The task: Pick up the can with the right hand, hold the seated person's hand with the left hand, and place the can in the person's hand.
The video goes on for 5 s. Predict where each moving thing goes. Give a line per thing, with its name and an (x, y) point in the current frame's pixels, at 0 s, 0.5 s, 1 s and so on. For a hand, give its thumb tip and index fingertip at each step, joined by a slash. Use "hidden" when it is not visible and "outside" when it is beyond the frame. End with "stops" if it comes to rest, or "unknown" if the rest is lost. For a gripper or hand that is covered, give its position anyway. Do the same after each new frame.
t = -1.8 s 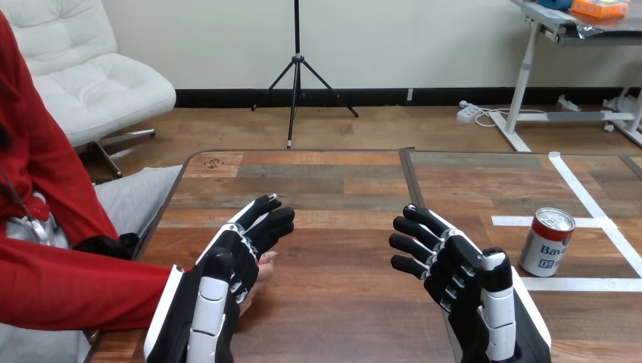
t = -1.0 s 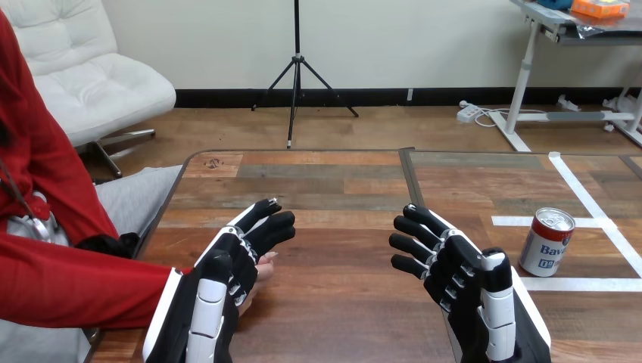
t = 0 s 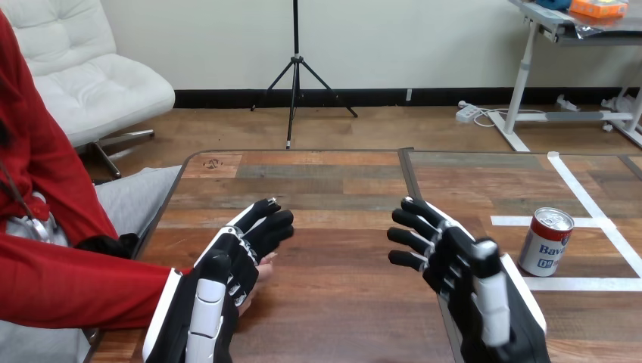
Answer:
left robot hand: (217, 256)/(274, 201) (219, 256)/(275, 202) (221, 257)/(277, 204) (223, 257)/(279, 207) (224, 258)/(280, 209) stops
right robot hand: (485, 245)/(404, 203) (474, 220)/(412, 186) (476, 191)/(428, 164) (486, 159)/(448, 138) (497, 132)/(477, 114) (511, 113)/(516, 93) (520, 99)/(543, 76) (519, 91)/(555, 64) (519, 119)/(560, 93) (510, 150)/(560, 123) (508, 167)/(558, 140)

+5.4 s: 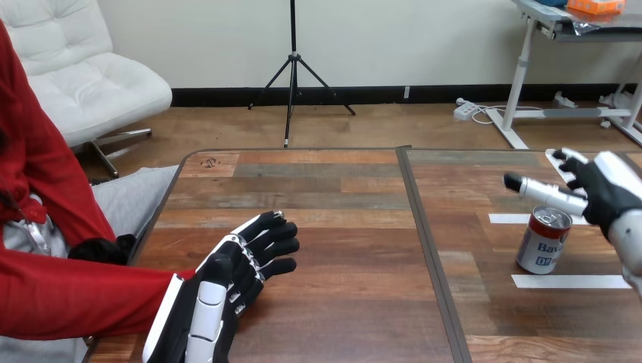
right robot hand: (507, 180)/(556, 153) (504, 204)/(553, 180) (501, 211)/(550, 186) (499, 217)/(547, 193) (499, 228)/(546, 199) (505, 244)/(550, 203) (512, 255)/(551, 206) (513, 255)/(547, 209) stops

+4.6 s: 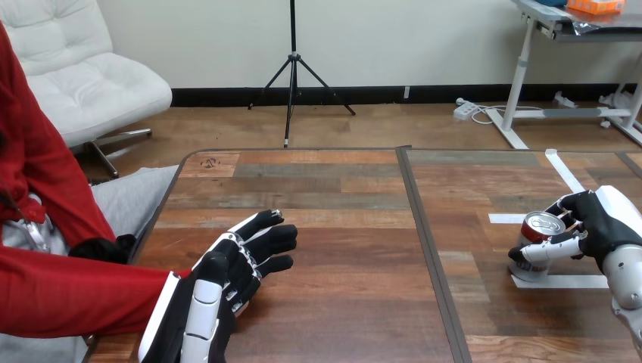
red and white drink can: (536, 247) (536, 247) (523, 245) (511, 242) (505, 232) (502, 225) (500, 224) (499, 222) (498, 218) stops
left robot hand: (215, 257)/(279, 213) (216, 257)/(279, 214) (228, 258)/(252, 194) (242, 261)/(226, 172) (262, 269)/(205, 143) (270, 272)/(213, 127) (264, 274)/(227, 140) (253, 283)/(229, 159) (242, 297)/(226, 181) (236, 301)/(217, 194) (229, 303)/(207, 204)
right robot hand: (511, 254)/(545, 213) (510, 254)/(544, 213) (498, 253)/(529, 210) (488, 251)/(515, 206) (482, 242)/(507, 196) (477, 237)/(503, 190) (475, 236)/(501, 189) (475, 235)/(500, 187) (474, 230)/(499, 183) stops

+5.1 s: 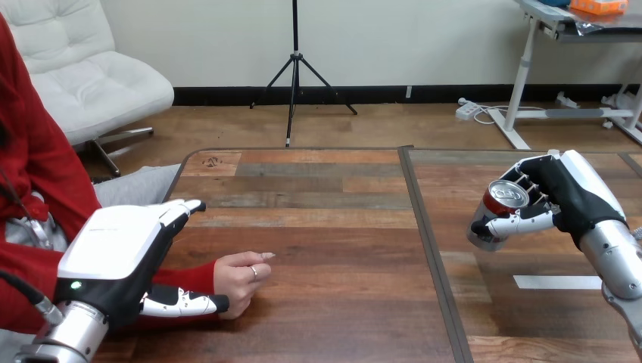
left robot hand: (228, 303)/(205, 206) (225, 311)/(203, 219) (219, 320)/(199, 234) (218, 323)/(200, 236) (217, 325)/(201, 238) (214, 325)/(200, 238) (208, 320)/(197, 234) (201, 315)/(197, 237) (198, 311)/(201, 248) (201, 309)/(202, 253) (203, 308)/(204, 256)
person's hand: (273, 256)/(268, 270) (274, 256)/(269, 270) (275, 257)/(270, 271) (281, 264)/(273, 278) (286, 272)/(277, 285) (291, 279)/(280, 290) (294, 284)/(282, 294) (297, 287)/(285, 295) stops

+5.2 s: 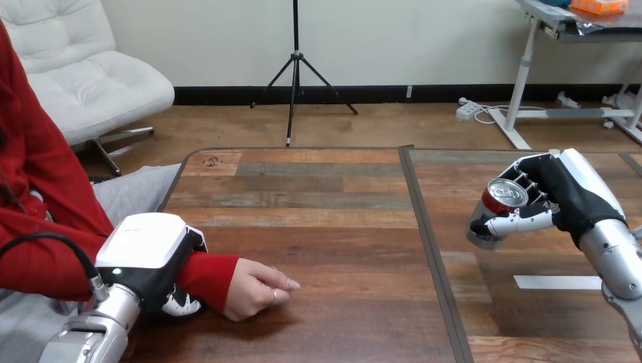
red and white drink can: (497, 215) (497, 215) (497, 215) (495, 216) (484, 218) (469, 218) (455, 222) (441, 226) (427, 230) (413, 235) (398, 239)
left robot hand: (205, 308)/(206, 257) (210, 310)/(209, 258) (212, 310)/(209, 257) (212, 308)/(209, 256) (210, 305)/(206, 251) (207, 298)/(203, 244) (209, 285)/(203, 230) (211, 277)/(203, 221) (212, 270)/(203, 214) (214, 266)/(205, 209) (216, 266)/(208, 208)
right robot hand: (472, 227)/(498, 180) (472, 227)/(498, 180) (472, 227)/(497, 181) (470, 228)/(495, 182) (460, 230)/(485, 184) (445, 231)/(469, 185) (432, 233)/(457, 188) (418, 237)/(442, 192) (405, 241)/(427, 196) (391, 246)/(413, 201) (377, 250)/(398, 204)
person's hand: (299, 287)/(288, 296) (300, 287)/(289, 296) (301, 285)/(291, 295) (303, 282)/(293, 293) (302, 274)/(295, 286) (302, 260)/(302, 277) (299, 233)/(322, 279) (299, 221)/(329, 275) (299, 215)/(332, 269) (301, 209)/(335, 265) (302, 209)/(338, 265)

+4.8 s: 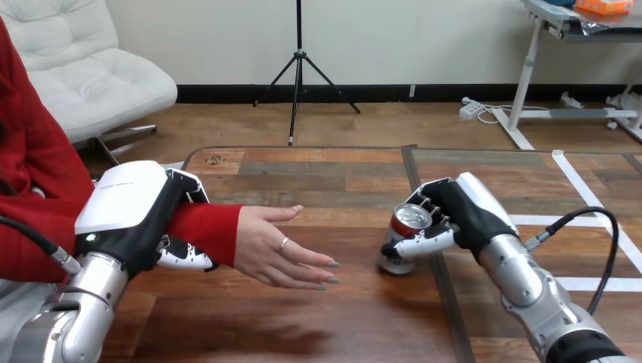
red and white drink can: (404, 239) (389, 241) (372, 238) (356, 232) (340, 219) (324, 199) (313, 186) (305, 181) (298, 176) stops
left robot hand: (216, 265)/(208, 208) (218, 268)/(210, 209) (217, 271)/(209, 212) (217, 274)/(209, 214) (218, 274)/(209, 214) (220, 270)/(210, 211) (221, 263)/(209, 204) (220, 255)/(207, 197) (220, 248)/(205, 189) (218, 243)/(202, 185) (216, 240)/(200, 182)
right robot hand: (383, 250)/(404, 204) (368, 252)/(389, 206) (351, 249)/(372, 202) (336, 244)/(356, 196) (320, 232)/(339, 182) (304, 215)/(321, 161) (293, 205)/(308, 148) (285, 202)/(299, 143) (277, 199)/(289, 138) stops
person's hand: (302, 208)/(337, 264) (302, 211)/(339, 267) (301, 214)/(340, 271) (299, 216)/(341, 273) (298, 214)/(341, 270) (293, 204)/(340, 263) (289, 193)/(335, 247) (287, 183)/(326, 228) (284, 172)/(317, 209) (282, 168)/(313, 201) (281, 166)/(312, 200)

